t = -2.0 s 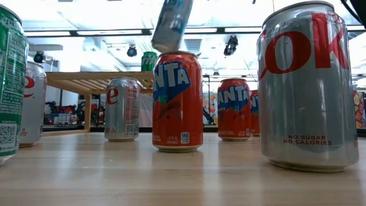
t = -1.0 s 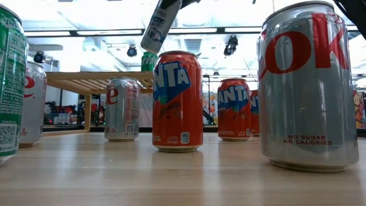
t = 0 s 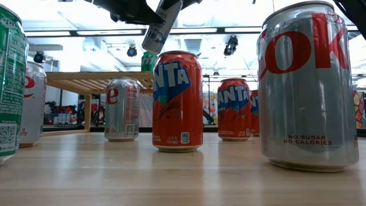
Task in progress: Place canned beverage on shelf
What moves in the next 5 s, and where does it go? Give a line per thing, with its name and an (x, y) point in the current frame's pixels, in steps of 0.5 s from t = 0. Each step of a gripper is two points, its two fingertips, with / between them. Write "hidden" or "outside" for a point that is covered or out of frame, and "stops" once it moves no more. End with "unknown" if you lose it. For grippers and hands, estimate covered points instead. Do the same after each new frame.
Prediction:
slim silver and blue can: (162, 24) (162, 25) (162, 26) (156, 26) (130, 22) (101, 23) (90, 30) (79, 38) (77, 41) (74, 45) (73, 46)
robot's left gripper: (154, 24)/(162, 24) (159, 27)/(168, 28) (160, 27)/(167, 28) (156, 29)/(163, 30) (125, 24)/(131, 21) (100, 28)/(106, 24) (89, 34)/(95, 31) (77, 41)/(86, 39) (70, 46)/(80, 42) (70, 48)/(80, 45) (69, 50)/(80, 47)
robot's right gripper: (166, 9)/(170, 14) (165, 8)/(171, 14) (164, 7)/(171, 14) outside/(169, 9) outside/(171, 1) outside stops

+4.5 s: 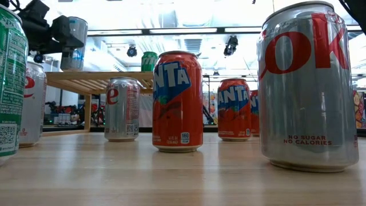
robot's left gripper: (70, 48)/(80, 45) (69, 50)/(80, 47) (66, 51)/(78, 48) (66, 52)/(78, 50) (65, 53)/(79, 50) (63, 52)/(80, 48) (65, 44)/(80, 38) (63, 35)/(78, 30) (67, 28)/(82, 24) (68, 15)/(82, 11) (83, 9)/(92, 7)

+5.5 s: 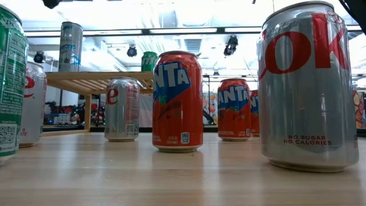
robot's left gripper: (94, 1)/(94, 0) (78, 33)/(78, 33) (65, 38)/(65, 38) (65, 37)/(65, 37) (66, 36)/(66, 36) (67, 37)/(67, 37) (62, 42)/(62, 42) (66, 40)/(66, 40) (67, 40)/(67, 40) (66, 44)/(66, 44) (69, 41)/(69, 41)

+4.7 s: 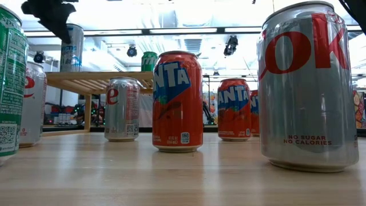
robot's left gripper: (68, 43)/(68, 43) (70, 41)/(70, 41) (71, 40)/(71, 40) (72, 40)/(72, 40) (60, 51)/(60, 51) (70, 54)/(70, 54) (65, 44)/(65, 44) (66, 41)/(66, 41) (71, 31)/(71, 31) (68, 32)/(68, 32) (68, 31)/(68, 31)
robot's right gripper: outside outside/(169, 1) outside/(169, 1) outside/(169, 1) outside outside/(176, 6) (168, 11)/(167, 25) (171, 18)/(173, 26) stops

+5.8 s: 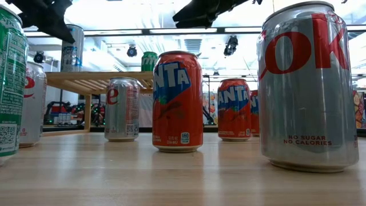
robot's left gripper: (73, 42)/(73, 42) (70, 44)/(70, 44) (71, 46)/(71, 46) (74, 40)/(74, 40) (72, 34)/(72, 34) (70, 33)/(70, 33) (67, 40)/(67, 40) (69, 42)/(69, 42) (71, 42)/(71, 42) (67, 44)/(67, 44) (67, 44)/(67, 44)

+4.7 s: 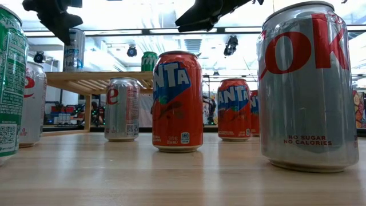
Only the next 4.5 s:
robot's left gripper: (67, 43)/(67, 43) (70, 45)/(70, 45) (70, 46)/(70, 46) (69, 48)/(69, 48) (89, 35)/(89, 35) (102, 10)/(102, 10) (104, 13)/(104, 13) (108, 16)/(108, 16) stops
robot's right gripper: (176, 25)/(177, 30) (177, 26)/(178, 32) (177, 27)/(178, 32) (177, 27)/(179, 33) (178, 11)/(180, 24) (193, 1)/(195, 23) (226, 46)/(234, 56) (227, 64)/(237, 70) (227, 65)/(237, 72) (224, 66)/(236, 73)

